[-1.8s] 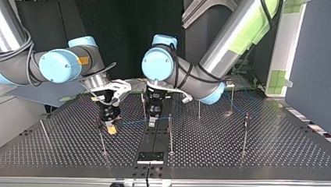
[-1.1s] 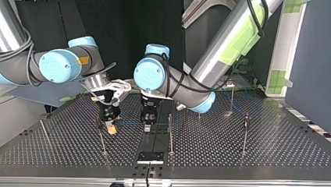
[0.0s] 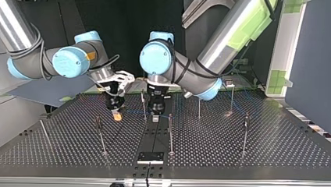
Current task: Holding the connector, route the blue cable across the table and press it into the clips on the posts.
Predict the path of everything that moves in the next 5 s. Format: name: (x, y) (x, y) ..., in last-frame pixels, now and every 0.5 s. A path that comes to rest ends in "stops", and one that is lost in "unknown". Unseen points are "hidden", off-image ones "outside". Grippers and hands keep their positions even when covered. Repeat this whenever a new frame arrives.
blue cable with connector: (189, 113) (188, 112) (186, 112) (186, 111) (185, 110) (185, 110) (184, 110) (183, 110) stops
robot's left gripper: (156, 121) (160, 115) (162, 104) (162, 91) (162, 79) (155, 84) (152, 92) (157, 101) (160, 109) (161, 107) (160, 101)
robot's right gripper: (121, 113) (122, 107) (125, 97) (124, 90) (126, 85) (120, 89) (115, 91) (112, 92) (106, 99) (103, 101) (103, 101)

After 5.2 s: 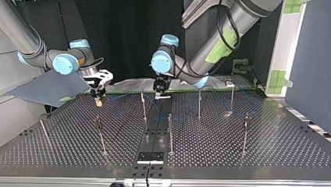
robot's left gripper: (158, 95) (150, 86) (130, 84) (128, 83) (128, 90) (129, 97) (129, 95) (127, 97) (123, 102) (119, 103) (115, 106)
robot's right gripper: (103, 101) (102, 101) (99, 101) (99, 101) (99, 101) (98, 101) (98, 101) (98, 101) (97, 106) (88, 113) (84, 115)

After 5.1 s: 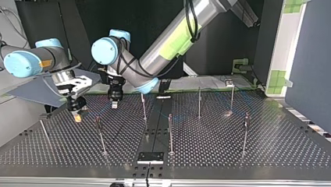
robot's left gripper: (115, 107) (114, 112) (115, 117) (118, 123) (123, 130) (122, 126) (121, 119) (115, 108) (116, 108) (124, 108) (130, 94)
robot's right gripper: (83, 115) (77, 119) (73, 122) (71, 123) (72, 125) (72, 126) (73, 125) (73, 125) (74, 125) (78, 124) (78, 124)

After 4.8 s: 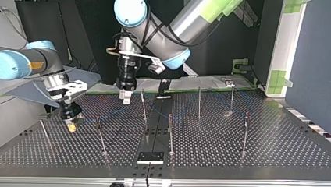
robot's left gripper: (125, 100) (135, 85) (141, 77) (147, 70) (154, 62) (160, 55) (168, 48) (172, 43) stops
robot's right gripper: (78, 124) (78, 124) (76, 124) (76, 124) (78, 124) (78, 123) (82, 123) (86, 122) stops

